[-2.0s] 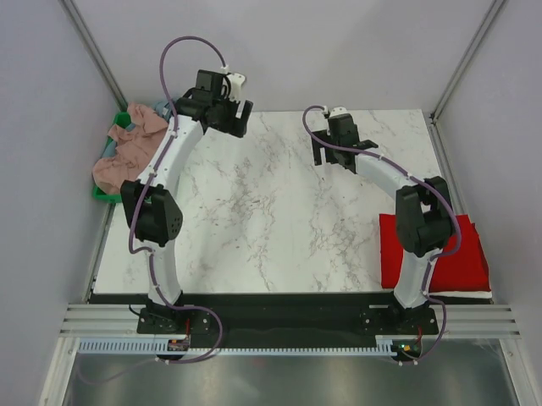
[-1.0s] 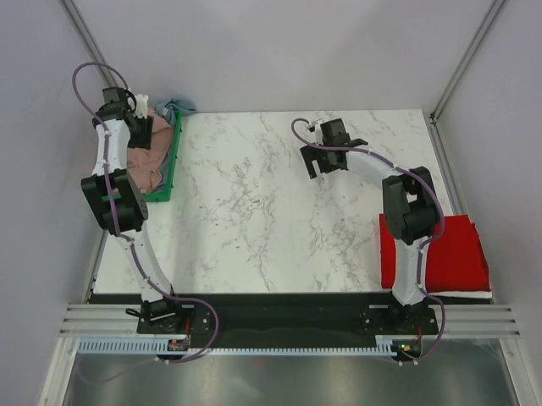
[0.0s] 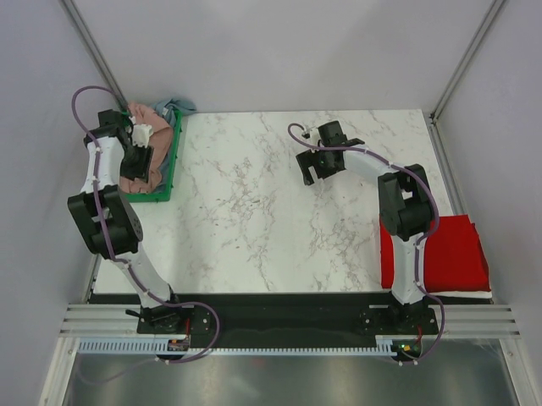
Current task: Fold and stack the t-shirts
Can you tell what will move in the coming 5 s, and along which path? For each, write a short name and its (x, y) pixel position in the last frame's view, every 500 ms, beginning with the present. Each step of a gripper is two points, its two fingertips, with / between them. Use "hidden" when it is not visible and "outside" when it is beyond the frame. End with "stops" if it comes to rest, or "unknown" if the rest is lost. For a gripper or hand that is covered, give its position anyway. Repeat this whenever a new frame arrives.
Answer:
pink printed t-shirt: (135, 153) (135, 153) (136, 151) (138, 142) (143, 126) (198, 101) (250, 143) (252, 190) (248, 197) stops
robot's left gripper: (135, 179)/(147, 181) (138, 185)/(149, 187) (143, 184)/(143, 184) (127, 128)/(127, 128) (121, 93)/(121, 93) (195, 33)/(195, 33) (189, 11)/(189, 11) (241, 94)/(241, 94) (221, 122)/(221, 122) (211, 149)/(211, 149) (212, 153)/(212, 153)
robot's right gripper: (306, 183)/(326, 173) (306, 183)/(326, 173) (306, 183)/(326, 175) (306, 163)/(326, 149) (299, 148)/(320, 133) (307, 137)/(331, 122) (312, 145)/(336, 129) (319, 178)/(337, 157) (289, 242)/(288, 218) (268, 259)/(262, 238) (265, 268)/(260, 255)

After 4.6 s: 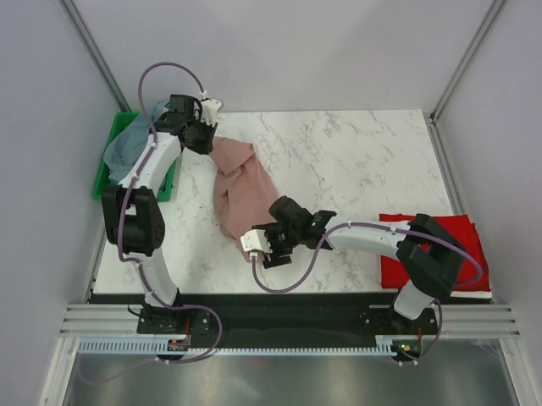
pink printed t-shirt: (247, 200) (246, 195) (256, 202) (273, 217) (284, 219) (288, 206) (288, 206) (288, 206) (293, 203) (302, 198) (299, 202)
robot's left gripper: (211, 149)/(211, 149) (211, 153)/(211, 153) (208, 145)/(208, 145) (191, 157)/(191, 157) (216, 148)/(217, 149) (204, 149)/(214, 153) (206, 154)/(216, 158) (206, 157)/(216, 160) (206, 155)/(216, 159) (203, 146)/(213, 150) (217, 152)/(225, 156)
robot's right gripper: (268, 263)/(261, 242) (263, 262)/(262, 259) (266, 203)/(266, 203) (329, 178)/(329, 178) (337, 165)/(341, 160) (346, 200)/(355, 187) (339, 217)/(346, 206) (335, 216)/(340, 208) (338, 190)/(338, 190) (332, 148)/(332, 148) (327, 150)/(327, 150)

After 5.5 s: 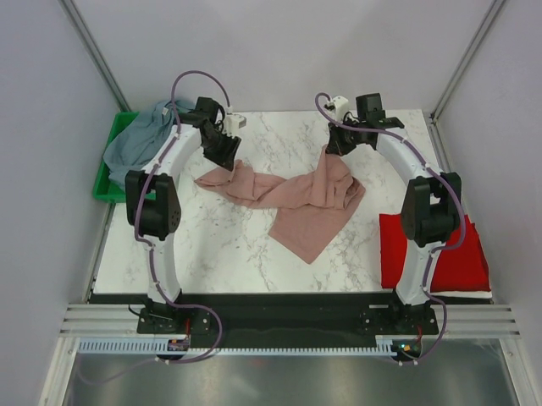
pink printed t-shirt: (299, 202) (299, 202) (298, 202) (291, 191) (271, 157) (269, 168) (275, 179) (280, 184) stops
robot's left gripper: (223, 165)/(232, 169) (225, 173)/(233, 177) (228, 173)/(228, 173) (203, 126)/(203, 126) (179, 104)/(179, 104) (178, 114)/(178, 114) (194, 160)/(194, 160) (200, 173)/(200, 173) (205, 171)/(205, 171) stops
robot's right gripper: (328, 151)/(328, 151) (327, 151)/(327, 151) (327, 150)/(327, 150) (335, 145)/(335, 145) (346, 120)/(346, 120) (355, 119)/(355, 119) (352, 145)/(352, 145) (340, 159)/(340, 159) (354, 159)/(360, 156) (342, 193)/(346, 192) (341, 187)/(344, 186)

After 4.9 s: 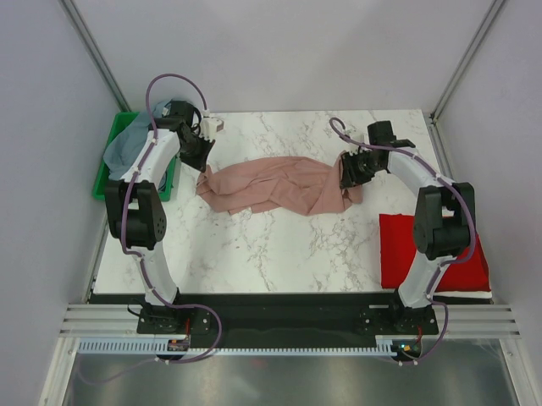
pink printed t-shirt: (281, 184) (281, 184) (281, 184) (281, 184) (283, 173) (279, 155) (291, 164) (310, 185) (320, 197) (324, 201) (324, 201)
robot's left gripper: (205, 170)/(205, 170) (205, 169)/(205, 169) (206, 169)/(206, 169) (205, 169)/(205, 169) (200, 138)/(200, 138) (171, 88)/(171, 88) (147, 73)/(147, 73) (201, 144)/(204, 146) (250, 189)/(259, 197) (274, 215)/(282, 225) (279, 226)/(285, 234)
robot's right gripper: (341, 187)/(344, 185) (342, 189)/(346, 188) (341, 192)/(344, 190) (342, 188)/(342, 188) (368, 134)/(368, 134) (396, 85)/(396, 85) (439, 59)/(439, 59) (386, 109)/(386, 109) (370, 127)/(370, 127) (366, 133)/(366, 133) (366, 136)/(366, 136)

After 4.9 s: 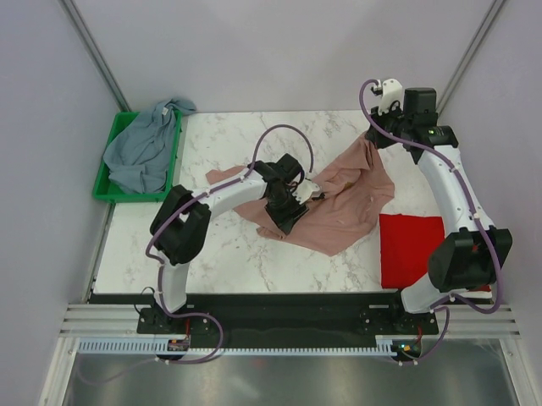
pink printed t-shirt: (324, 201) (324, 201) (314, 177) (312, 170) (295, 196) (288, 202) (287, 202) (287, 202) (287, 202) (287, 202) (295, 198)
robot's left gripper: (280, 222)/(288, 233) (281, 222)/(281, 222) (204, 128)/(204, 128) (186, 139)/(186, 139) (216, 220)/(216, 220) (216, 223)/(222, 228) (216, 237)/(222, 242) (219, 245)/(225, 252) (219, 245)/(225, 251) (222, 248)/(224, 250) (218, 235)/(218, 235)
robot's right gripper: (366, 136)/(366, 136) (367, 135)/(367, 135) (384, 85)/(384, 85) (390, 91)/(390, 91) (366, 143)/(366, 143) (358, 156)/(358, 156) (357, 157)/(357, 157) (357, 158)/(357, 158) (357, 159)/(357, 159) (357, 158)/(357, 158) (359, 153)/(359, 153)

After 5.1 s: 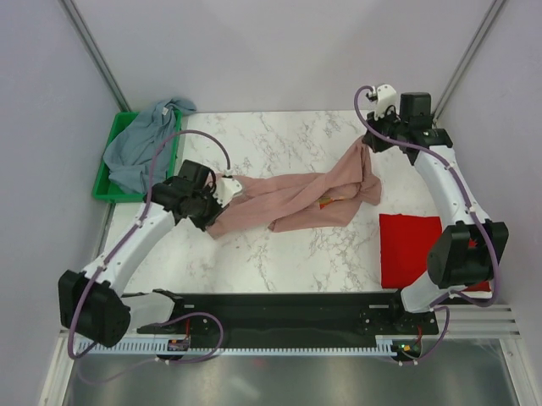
pink printed t-shirt: (297, 196) (306, 164) (292, 151) (285, 182) (315, 234) (302, 244) (296, 217) (296, 207) stops
robot's left gripper: (212, 222)/(212, 222) (173, 146)/(173, 146) (121, 100)/(121, 100) (73, 113)/(73, 113) (158, 137)/(158, 137) (212, 184)/(212, 184) (204, 143)/(205, 144) (198, 128)/(209, 134) (203, 144)/(214, 149) (205, 141)/(215, 145) (208, 144)/(214, 146)
robot's right gripper: (364, 140)/(364, 140) (403, 78)/(403, 78) (466, 37)/(466, 37) outside (458, 76)/(458, 76) (366, 151)/(366, 151) (360, 109)/(360, 109) (351, 104)/(351, 104) (348, 110)/(348, 110) (343, 112)/(343, 112) (342, 113)/(342, 113)

